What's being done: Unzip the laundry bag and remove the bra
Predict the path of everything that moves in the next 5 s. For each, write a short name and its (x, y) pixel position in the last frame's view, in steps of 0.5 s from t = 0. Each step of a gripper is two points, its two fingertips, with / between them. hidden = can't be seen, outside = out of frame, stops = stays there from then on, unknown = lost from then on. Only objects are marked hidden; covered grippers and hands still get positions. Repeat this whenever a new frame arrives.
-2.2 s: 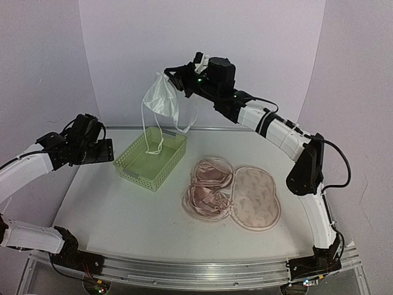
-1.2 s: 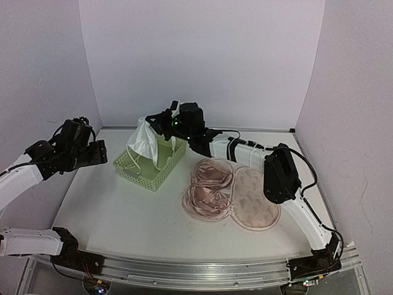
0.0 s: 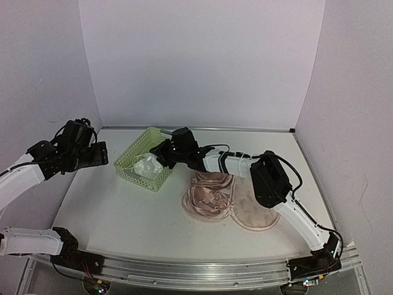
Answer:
white satin bra: (147, 167) (155, 171) (162, 171) stops
green plastic basket: (150, 159) (152, 163) (157, 166) stops
robot's left gripper: (85, 155)/(105, 152) (92, 159)/(112, 157) (100, 156)/(120, 155) (105, 157)/(125, 155) (108, 153)/(128, 151) (112, 155)/(131, 153) (112, 155)/(131, 153) (114, 152)/(133, 151) stops
robot's right gripper: (152, 152)/(155, 157) (159, 155)/(165, 161) (170, 155)/(180, 161) (181, 143)/(194, 147) (205, 164)/(222, 170) (209, 171)/(226, 183) (207, 179)/(222, 193) (205, 178)/(217, 193) (207, 178)/(219, 193) (206, 183)/(218, 198) (203, 175)/(214, 189)

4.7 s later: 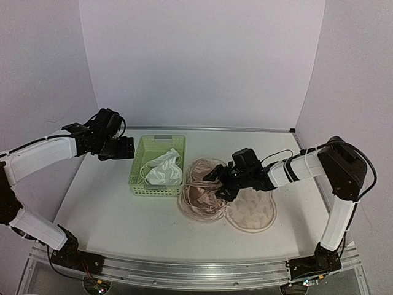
pink satin bra: (204, 189) (204, 186) (203, 186) (203, 186) (204, 187) (205, 173) (201, 139) (180, 123) (162, 142) (156, 163) (154, 169)
robot's left gripper: (114, 152)/(133, 151) (113, 152)/(133, 150) (113, 152)/(133, 150) (113, 152)/(133, 150) (113, 151)/(133, 149) (112, 150)/(131, 148) (109, 151)/(129, 148) (105, 146)/(125, 142) (97, 140)/(118, 136) stops
robot's right gripper: (204, 179)/(216, 193) (202, 177)/(213, 191) (204, 182)/(207, 187) (205, 184)/(206, 184) (209, 165)/(209, 166) (214, 148)/(214, 149) (208, 116)/(208, 117) (181, 97)/(181, 98) (163, 117)/(163, 117) (157, 141)/(157, 141) (154, 152)/(155, 153)

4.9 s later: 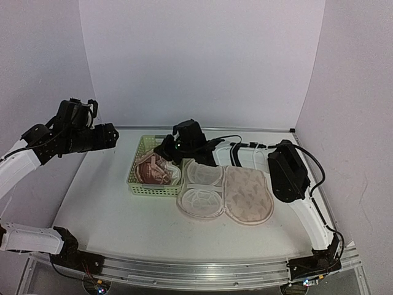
pink floral mesh laundry bag: (225, 190) (227, 190) (228, 191) (228, 191) (228, 191) (228, 191) (228, 191) (228, 190) (228, 190) (232, 187) (237, 184)
robot's left gripper: (96, 139)/(117, 135) (96, 139)/(117, 135) (98, 140)/(118, 137) (102, 144)/(123, 141) (116, 149)/(136, 147) (127, 150)/(147, 148) stops
robot's right gripper: (155, 151)/(156, 152) (155, 154)/(159, 158) (161, 154)/(167, 160) (170, 138)/(179, 145) (233, 148)/(245, 153) (264, 175)/(278, 180) (266, 190)/(279, 193) (264, 192)/(274, 194) (270, 190)/(270, 191) (280, 172)/(281, 172) (270, 151)/(271, 151)

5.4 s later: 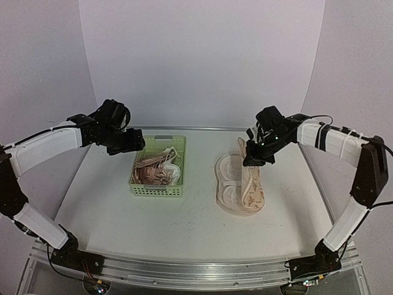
white satin bra: (164, 169) (164, 169) (164, 169) (164, 169) (164, 169) (164, 169) (165, 168) (166, 166) (173, 169) (182, 175) (187, 178)
pink satin bra: (154, 170) (154, 170) (154, 170) (154, 170) (154, 170) (154, 170) (154, 170) (155, 169) (163, 172) (170, 177) (175, 181)
green plastic basket: (158, 166) (158, 166) (158, 166) (158, 166) (158, 166) (158, 166) (159, 165) (160, 165) (168, 167) (176, 172) (181, 176)
robot's left gripper: (124, 148)/(144, 144) (124, 147)/(143, 143) (123, 148)/(143, 144) (123, 148)/(143, 144) (125, 155)/(145, 153) (131, 158)/(147, 157) (131, 161)/(142, 160) (137, 163)/(138, 163) (145, 166)/(146, 166) (156, 172)/(157, 172) (155, 172)/(160, 171)
robot's right gripper: (245, 164)/(245, 164) (226, 170)/(227, 170) (217, 171)/(226, 173) (221, 149)/(238, 152) (237, 142)/(258, 145) (240, 146)/(260, 148) (241, 146)/(262, 148) (242, 146)/(262, 148) (243, 154)/(263, 155) (245, 154)/(266, 155) (247, 153)/(270, 154)

